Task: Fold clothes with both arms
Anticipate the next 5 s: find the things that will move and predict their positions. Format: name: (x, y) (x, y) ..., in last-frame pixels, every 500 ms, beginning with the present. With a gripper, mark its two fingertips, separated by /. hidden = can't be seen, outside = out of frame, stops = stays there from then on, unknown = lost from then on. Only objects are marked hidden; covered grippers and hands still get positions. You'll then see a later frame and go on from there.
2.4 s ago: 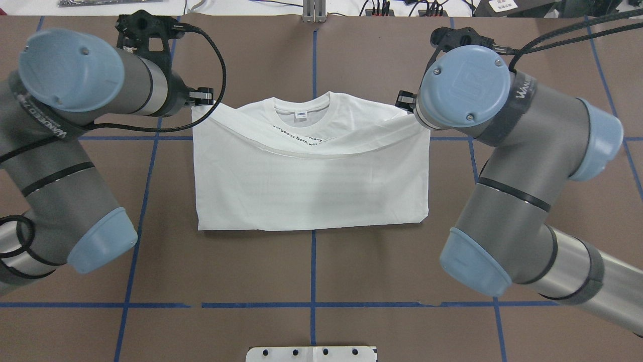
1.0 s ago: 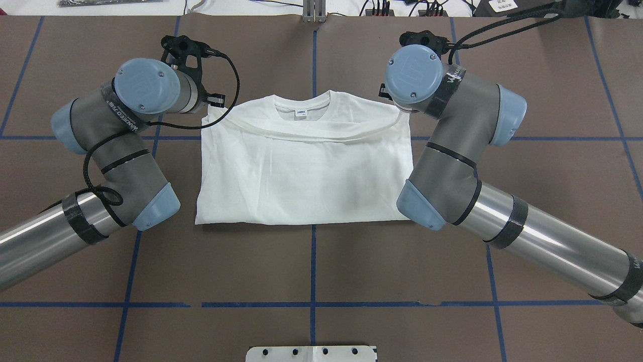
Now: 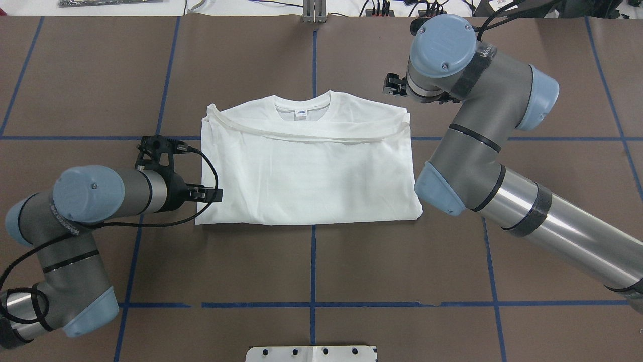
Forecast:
white T-shirt: (308, 161) (308, 161) (302, 164) (271, 159) (235, 150) (234, 142) (232, 133) (231, 125) stops
robot's left gripper: (186, 185)/(220, 190) (201, 210)/(225, 213) (206, 213)/(207, 213) (154, 179)/(156, 179) (134, 91)/(135, 91) (166, 41)/(167, 42) (158, 39)/(178, 47) (142, 42)/(176, 55) (138, 45)/(171, 58) stops
robot's right gripper: (398, 94)/(438, 99) (398, 94)/(438, 99) (399, 95)/(439, 100) (394, 99)/(434, 105) (384, 106)/(425, 112) (373, 113)/(414, 120) (342, 115)/(379, 129) (301, 108)/(331, 127) (296, 110)/(322, 127) (295, 121)/(318, 134) (296, 125)/(311, 134)

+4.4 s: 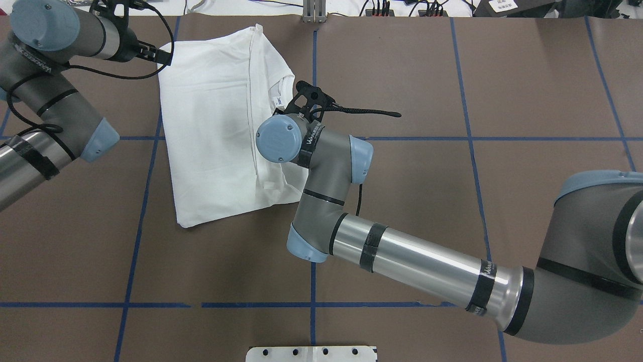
white T-shirt: (231, 125) (231, 125) (240, 129) (256, 137) (295, 158) stops
robot's right gripper: (296, 119)/(319, 132) (294, 125)/(314, 135) (301, 129)/(302, 129) (323, 139)/(323, 139) (368, 175)/(371, 176) (350, 166)/(375, 173) (300, 150)/(335, 159) (296, 163)/(329, 168) (301, 177)/(335, 180) (311, 183)/(344, 185) (329, 189)/(362, 187)

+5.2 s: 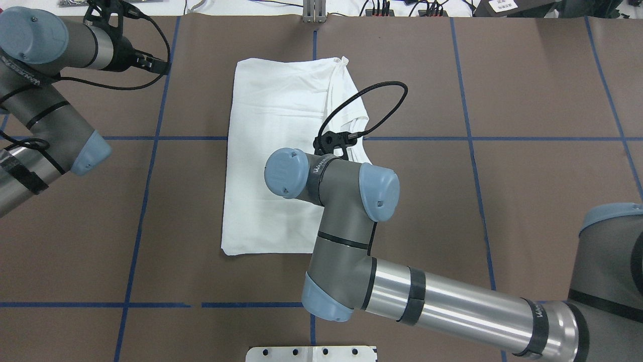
robot's left gripper: (135, 53)/(169, 67) (136, 53)/(169, 67) (149, 66)/(182, 77) (180, 132)/(212, 138) (198, 208)/(232, 207) (218, 238)/(249, 235) (224, 239)/(251, 237) (221, 240)/(248, 237) (228, 240)/(243, 239) (237, 238)/(239, 238) (239, 238)/(241, 237)
robot's right gripper: (348, 194)/(383, 191) (394, 204)/(430, 200) (384, 192)/(426, 187) (379, 194)/(422, 193) (390, 194)/(429, 201) (389, 195)/(429, 202) (389, 195)/(428, 202) (389, 195)/(429, 202) (389, 195)/(429, 203) (385, 197)/(423, 209) (356, 211)/(388, 233)

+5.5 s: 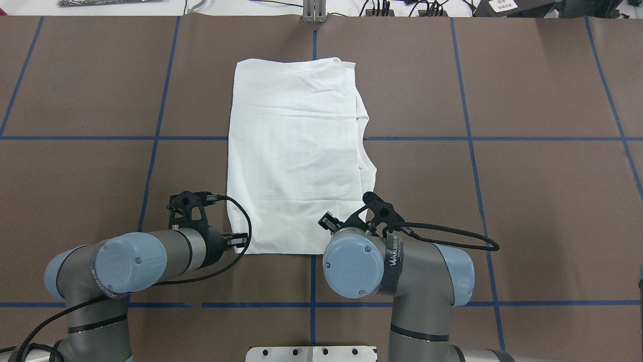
white T-shirt: (297, 158) (297, 158) (297, 158) (297, 158) (297, 158) (298, 158) (302, 166) (310, 184) (316, 198) (316, 178) (315, 168)
robot's left gripper: (240, 237)/(242, 237) (241, 237)/(242, 237) (241, 237)/(242, 237) (241, 237)/(243, 237) (241, 237)/(243, 237) (243, 237)/(245, 236) (245, 239)/(247, 239) (243, 246)/(245, 246) (248, 251)/(250, 250) (253, 192)/(255, 192) (256, 133)/(258, 133)
robot's right gripper: (336, 224)/(363, 248) (335, 229)/(360, 253) (335, 230)/(358, 254) (335, 230)/(358, 253) (336, 229)/(349, 243) (340, 227)/(342, 230) (345, 221)/(348, 224) (369, 250)/(372, 253) (368, 247)/(372, 250) (361, 202)/(364, 205) (359, 154)/(363, 157)

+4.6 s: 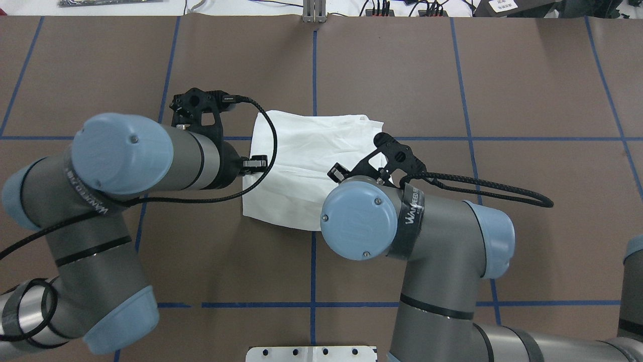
white T-shirt: (315, 172) (315, 167) (316, 161) (316, 155) (316, 152) (316, 152) (319, 149) (329, 139) stops
robot's left gripper: (252, 169)/(254, 169) (258, 126)/(260, 126) (260, 116)/(262, 116) (258, 109)/(261, 109) (236, 106)/(263, 110) (220, 104)/(255, 112) (216, 104)/(251, 112) (213, 107)/(249, 115) (231, 107)/(267, 111) (251, 103)/(284, 106) (254, 105)/(287, 108)
robot's right gripper: (360, 187)/(363, 189) (356, 144)/(359, 147) (349, 130)/(352, 132) (354, 121)/(362, 127) (333, 116)/(362, 134) (325, 137)/(357, 154) (341, 125)/(371, 137) (368, 93)/(400, 101) (359, 77)/(394, 85) (373, 79)/(409, 86) (378, 83)/(415, 90)

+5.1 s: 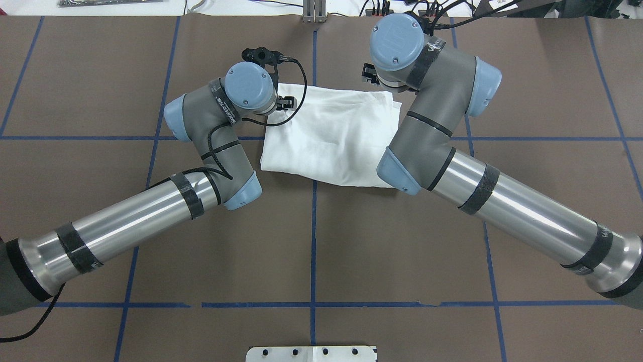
robot's left gripper: (252, 103)/(284, 106) (233, 86)/(266, 86) (227, 76)/(261, 79) (159, 83)/(197, 97) (10, 60)/(51, 83) outside outside outside outside stops
robot's right gripper: (379, 84)/(415, 91) (380, 86)/(417, 93) (387, 85)/(425, 91) (459, 82)/(500, 81) (607, 69)/outside outside outside stops

